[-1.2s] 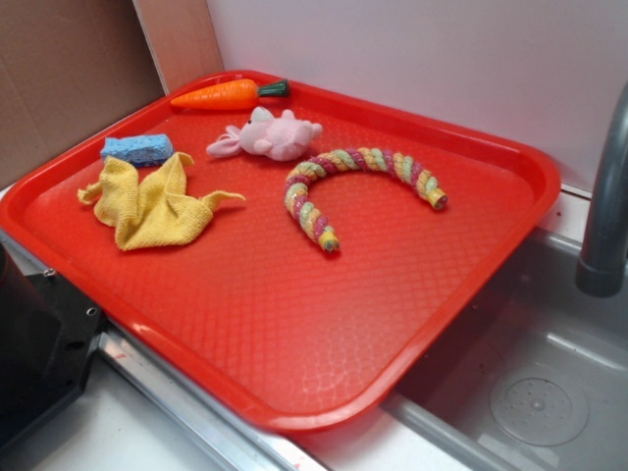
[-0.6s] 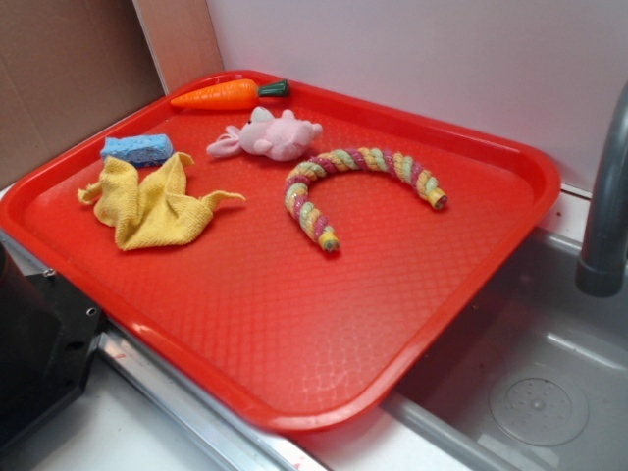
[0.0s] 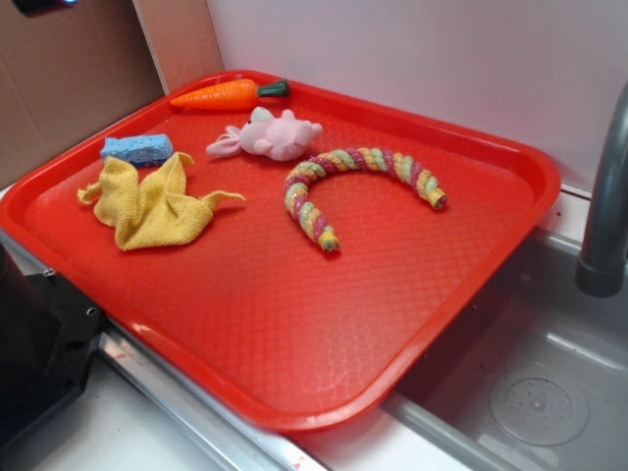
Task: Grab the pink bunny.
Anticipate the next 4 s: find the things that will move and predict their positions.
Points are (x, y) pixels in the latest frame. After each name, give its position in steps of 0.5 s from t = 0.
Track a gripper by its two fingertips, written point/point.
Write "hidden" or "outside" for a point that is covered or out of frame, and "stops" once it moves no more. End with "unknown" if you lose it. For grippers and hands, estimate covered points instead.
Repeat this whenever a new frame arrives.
pink plush bunny: (269, 137) (269, 137) (269, 137) (272, 138) (283, 137) (284, 127) (264, 90) (216, 27) (175, 1)
robot's right gripper: (81, 15)/outside (175, 54)/(249, 20) (220, 104)/(270, 68) (245, 150)/(290, 117) (264, 164)/(306, 135) (270, 160)/(302, 139) (250, 107)/(296, 96) (220, 44)/(272, 44) outside

